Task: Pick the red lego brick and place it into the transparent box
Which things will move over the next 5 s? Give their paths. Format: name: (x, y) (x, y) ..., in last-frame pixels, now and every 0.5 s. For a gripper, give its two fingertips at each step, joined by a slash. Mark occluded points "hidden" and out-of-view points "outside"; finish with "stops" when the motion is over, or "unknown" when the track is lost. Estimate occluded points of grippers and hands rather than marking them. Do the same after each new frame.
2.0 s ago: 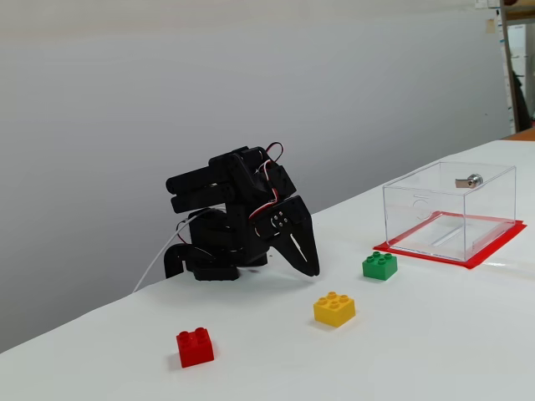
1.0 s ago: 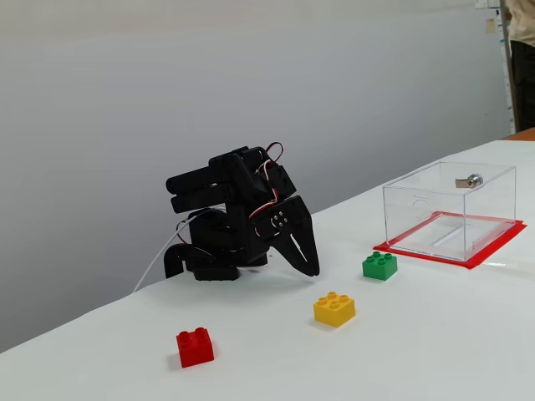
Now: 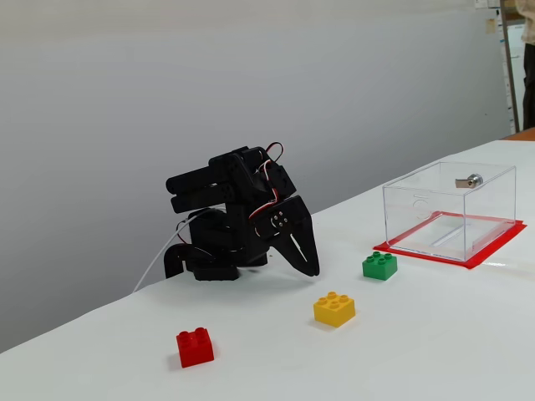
gripper: (314, 270)/(314, 270) (314, 270)/(314, 270) (321, 266)/(321, 266) (331, 221)/(331, 221) (304, 239)/(304, 239) (243, 271)/(243, 271) (209, 299)/(209, 299) (208, 316)/(204, 317) (206, 319)/(169, 324) (207, 335)/(169, 340) (210, 343)/(173, 349)

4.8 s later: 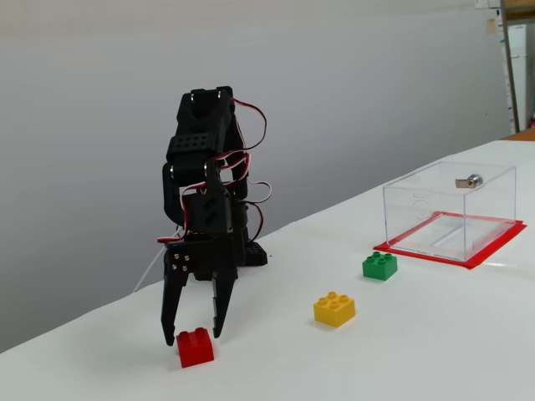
red lego brick: (195, 348) (195, 348) (196, 347) (210, 334) (246, 280) (283, 226) (322, 178) (365, 143) (403, 124) (425, 126) (439, 138)
gripper: (210, 340)/(172, 346) (210, 348)/(173, 354) (212, 350)/(175, 356) (212, 350)/(187, 354) (223, 328)/(198, 331) (271, 271)/(245, 276) (342, 196)/(319, 204) (375, 164)/(361, 172) (406, 145)/(402, 152) (418, 141)/(422, 146) (424, 147)/(432, 152)

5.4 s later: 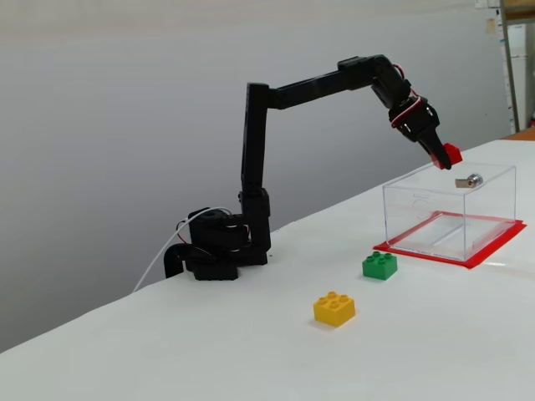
red lego brick: (446, 156) (449, 156) (451, 166) (450, 198) (449, 220) stops
gripper: (426, 167)/(433, 171) (429, 167)/(436, 172) (430, 166)/(438, 171) (430, 165)/(447, 176) (430, 162)/(448, 172) (442, 119)/(442, 120) (431, 79)/(431, 79) (383, 65)/(383, 65) (332, 130)/(332, 130) (331, 196)/(331, 196) (331, 251)/(331, 251)

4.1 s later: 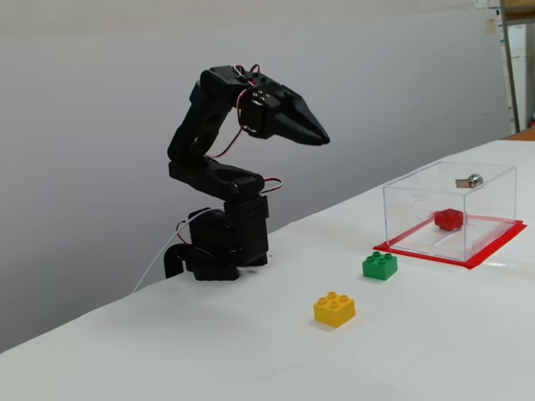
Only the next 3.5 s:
gripper: (328, 153)/(328, 153) (334, 210)/(334, 210) (331, 255)/(331, 255) (317, 269)/(317, 269) (308, 273)/(308, 273) stops

